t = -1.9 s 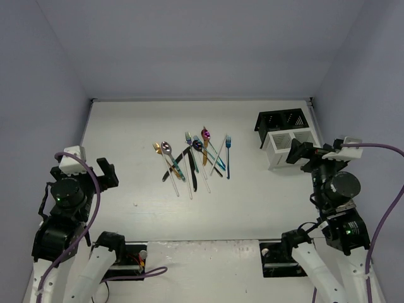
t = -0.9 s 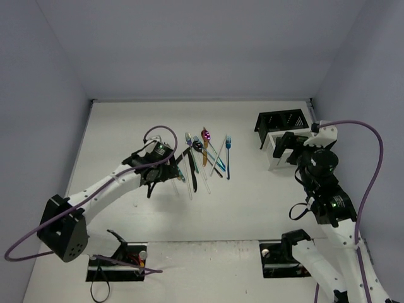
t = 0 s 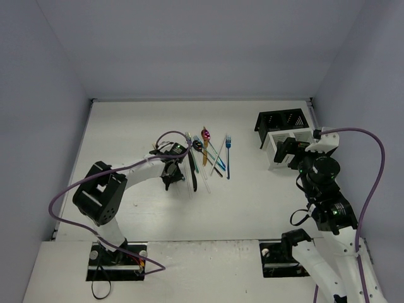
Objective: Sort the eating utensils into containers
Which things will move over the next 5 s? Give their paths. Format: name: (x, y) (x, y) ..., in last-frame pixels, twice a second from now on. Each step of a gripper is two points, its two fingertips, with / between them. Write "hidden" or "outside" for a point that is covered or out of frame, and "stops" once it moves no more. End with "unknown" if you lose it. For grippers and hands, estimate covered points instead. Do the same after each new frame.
white chopstick: (170, 172) (167, 163) (180, 138) (194, 131) (200, 131) (262, 102) (299, 96) (302, 105) (301, 109) stops
robot's left gripper: (174, 181)/(177, 180) (169, 174)/(169, 174) (178, 150)/(178, 150) (190, 154)/(191, 154) (188, 150)/(196, 154) (155, 148)/(175, 150) (125, 155)/(146, 152) (118, 159)/(139, 158) stops
robot's right gripper: (279, 142)/(305, 145) (264, 141)/(288, 141) (217, 131)/(235, 128) (187, 132)/(200, 128) (191, 127)/(191, 127) (256, 94)/(256, 94) (304, 87)/(304, 87) (304, 97)/(304, 97) (294, 93)/(308, 97) (236, 126)/(246, 127) (221, 146)/(226, 147)

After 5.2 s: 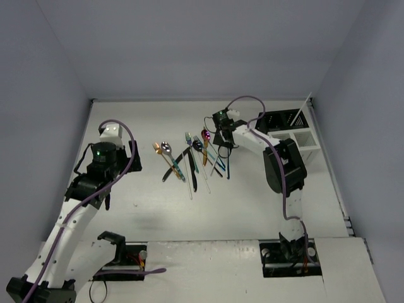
white chopstick: (218, 155) (217, 154) (230, 131) (274, 89) (305, 99) (300, 106) hidden (300, 108) stops
robot's right gripper: (219, 144)/(222, 144) (219, 146)/(220, 147) (219, 123)/(219, 123) (298, 77)/(298, 77) (314, 82)/(314, 82) (304, 95)/(304, 95) (286, 91)/(296, 93) (237, 119)/(247, 119) (227, 151)/(232, 150) (223, 152)/(227, 151) (223, 151)/(226, 151)

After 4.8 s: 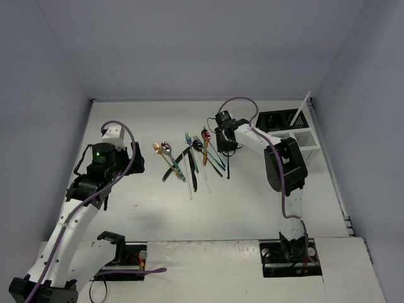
white chopstick: (226, 156) (226, 156) (226, 150) (243, 116) (289, 97) (303, 99) (300, 107) stops
robot's right gripper: (222, 151)/(225, 151) (224, 151)/(226, 151) (223, 150)/(223, 150) (245, 95)/(245, 95) (302, 84)/(302, 84) (309, 91)/(309, 91) (301, 98)/(305, 100) (249, 101)/(257, 102) (203, 155)/(208, 154) (198, 160)/(200, 159) (199, 158)/(200, 157)

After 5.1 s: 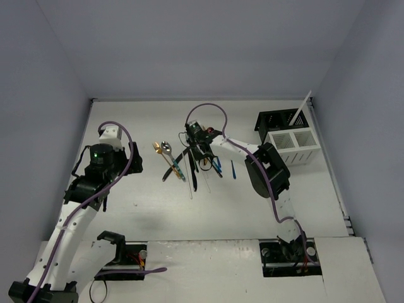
white chopstick: (200, 158) (199, 157) (209, 114) (288, 95) (299, 102) (297, 106) stops
robot's right gripper: (199, 158)/(200, 157) (197, 156)/(197, 156) (203, 118)/(203, 118) (286, 91)/(286, 91) (307, 94)/(307, 94) (298, 98)/(304, 100) (239, 104)/(247, 104) (203, 165)/(210, 162) (202, 180)/(207, 177) (201, 175)/(204, 173) (201, 167)/(204, 166)

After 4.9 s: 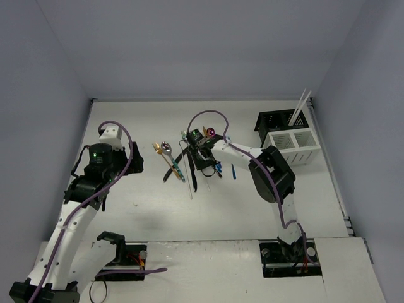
white chopstick: (201, 169) (202, 169) (202, 159) (263, 104) (300, 92) (303, 102) (302, 107) stops
robot's right gripper: (201, 168)/(204, 167) (201, 164)/(201, 164) (198, 156)/(198, 156) (251, 91)/(251, 91) (314, 87)/(314, 87) (308, 98)/(308, 98) (277, 91)/(285, 93) (203, 144)/(211, 142) (187, 167)/(191, 165) (183, 168)/(187, 167) (186, 164)/(186, 164)

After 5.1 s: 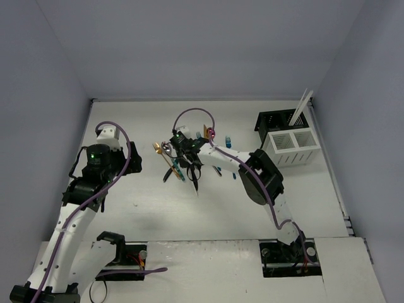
white chopstick: (189, 172) (266, 99) (305, 95) (304, 103) (303, 107) stops
blue fork: (231, 156) (231, 156) (231, 156) (231, 156) (231, 156) (231, 156) (231, 156) (231, 155) (228, 142) (269, 86) (275, 100)
robot's left gripper: (119, 160)/(140, 158) (119, 160)/(140, 158) (119, 160)/(139, 158) (119, 161)/(140, 159) (119, 161)/(140, 158) (120, 161)/(140, 159) (120, 161)/(140, 158) (120, 161)/(140, 158) (119, 160)/(140, 158) (111, 143)/(133, 141) (105, 145)/(127, 143)
robot's right gripper: (186, 163)/(186, 163) (267, 83)/(267, 83) (318, 82)/(318, 82) (308, 93)/(308, 93) (290, 88)/(297, 89) (240, 130)/(247, 130) (231, 152)/(236, 152) (229, 153)/(233, 153) (228, 145)/(228, 145) (261, 74)/(261, 74) (278, 91)/(278, 91)

